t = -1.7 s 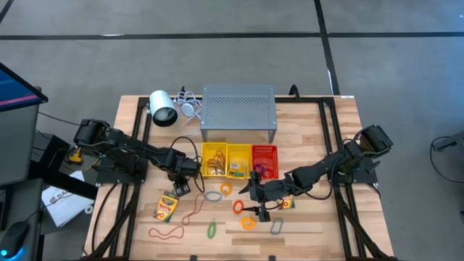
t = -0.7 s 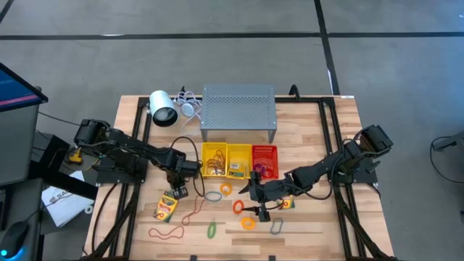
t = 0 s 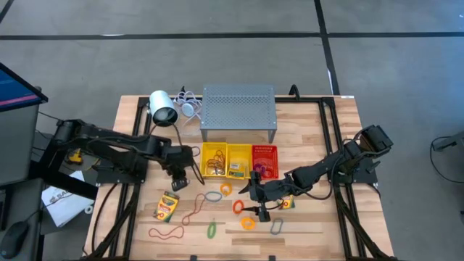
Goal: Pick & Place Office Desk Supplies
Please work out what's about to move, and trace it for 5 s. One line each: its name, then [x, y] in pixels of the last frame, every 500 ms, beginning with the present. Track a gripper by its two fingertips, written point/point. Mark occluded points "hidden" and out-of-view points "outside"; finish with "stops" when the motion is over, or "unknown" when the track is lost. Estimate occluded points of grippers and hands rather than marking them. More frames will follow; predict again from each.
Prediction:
robot's left gripper: [186, 180]/[186, 180] [206, 170]/[206, 170] [214, 158]/[214, 158] [217, 158]/[217, 158] [218, 163]/[218, 163] [219, 161]/[220, 164] [221, 156]/[222, 164] [215, 173]/[214, 182] [216, 199]/[213, 209] [218, 211]/[215, 220] [218, 216]/[214, 225]
robot's right gripper: [241, 209]/[239, 194] [241, 210]/[239, 194] [241, 210]/[239, 194] [241, 209]/[239, 194] [242, 209]/[239, 194] [242, 209]/[239, 194] [242, 209]/[239, 194] [241, 210]/[239, 194] [241, 223]/[236, 206] [246, 239]/[244, 222] [251, 240]/[250, 224]

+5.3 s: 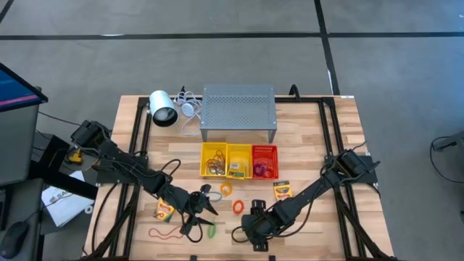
orange hair tie: hidden hidden hidden hidden hidden hidden [262, 196] [269, 168] hidden hidden hidden
robot's right gripper: [250, 236]/[250, 220] [248, 237]/[248, 221] [248, 239]/[248, 224] [249, 239]/[249, 224] [249, 232]/[249, 230] [250, 230]/[250, 230] [254, 209]/[254, 209] [267, 167]/[267, 167] [268, 161]/[268, 161] [263, 166]/[263, 166] [260, 173]/[260, 172]

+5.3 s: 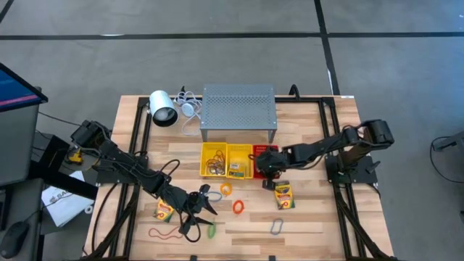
robot's left gripper: [217, 216]/[213, 225] [217, 216]/[213, 225] [216, 215]/[212, 224] [206, 209]/[202, 218] [181, 192]/[179, 200] [174, 190]/[171, 197] [176, 187]/[175, 193] [173, 190]/[172, 196] [175, 192]/[174, 198] stops
robot's right gripper: [258, 173]/[259, 171] [258, 175]/[259, 167] [256, 175]/[257, 165] [250, 188]/[248, 176] [246, 206]/[243, 194] [238, 201]/[235, 190] [236, 202]/[233, 190] [239, 210]/[235, 198] stops

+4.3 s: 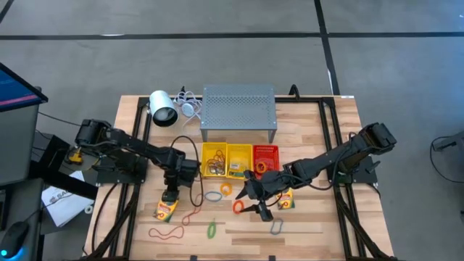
yellow crayon box: [166, 207] [166, 207] [166, 207] [166, 208] [166, 209] [166, 211] [174, 205] [177, 191] [182, 188] [194, 181] [208, 168]
robot's left gripper: [174, 193]/[173, 200] [174, 194]/[172, 201] [174, 196]/[173, 200] [172, 197]/[171, 201] [174, 197]/[173, 199] [172, 199]/[172, 199] [177, 195]/[177, 195] [177, 189]/[177, 189] [183, 186]/[183, 186] [186, 175]/[186, 175] [203, 165]/[203, 165]
robot's right gripper: [240, 212]/[236, 200] [240, 212]/[236, 200] [240, 212]/[236, 200] [241, 212]/[237, 200] [241, 212]/[237, 200] [241, 212]/[237, 200] [241, 211]/[237, 200] [240, 210]/[236, 198] [240, 210]/[237, 198] [241, 210]/[237, 198] [253, 203]/[251, 192]

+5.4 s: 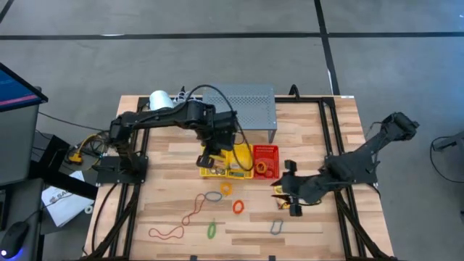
yellow crayon box: [220, 157] [234, 153] [242, 150] [242, 152] [240, 156] stops
robot's left gripper: [219, 154]/[219, 154] [234, 148]/[234, 148] [242, 144]/[242, 144] [240, 148]/[240, 149] [238, 152]/[238, 153] [239, 156]/[239, 156] [236, 158]/[235, 165] [236, 160]/[234, 169] [221, 186]/[218, 194] [212, 193]/[210, 202] [204, 199]/[201, 208]
robot's right gripper: [271, 195]/[271, 185] [279, 192]/[279, 183] [285, 188]/[284, 179] [287, 187]/[286, 178] [286, 187]/[286, 178] [286, 187]/[286, 178] [286, 187]/[286, 178] [282, 191]/[282, 183] [269, 209]/[268, 200] [250, 214]/[246, 202] [243, 224]/[239, 212]

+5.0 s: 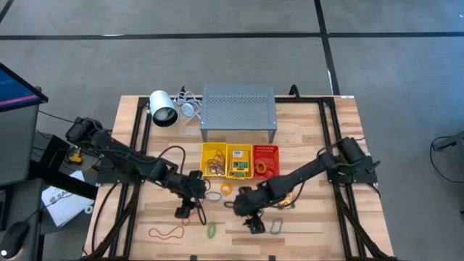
red hair tie: hidden hidden hidden hidden [238, 207] hidden hidden hidden hidden hidden [261, 172]
robot's right gripper: [243, 224]/[239, 212] [238, 215]/[237, 202] [240, 219]/[237, 207] [241, 222]/[238, 210] [241, 219]/[239, 213] [242, 215]/[242, 214] [247, 201]/[247, 201] [262, 175]/[262, 175] [265, 172]/[265, 172] [264, 178]/[264, 178] [258, 174]/[258, 174]

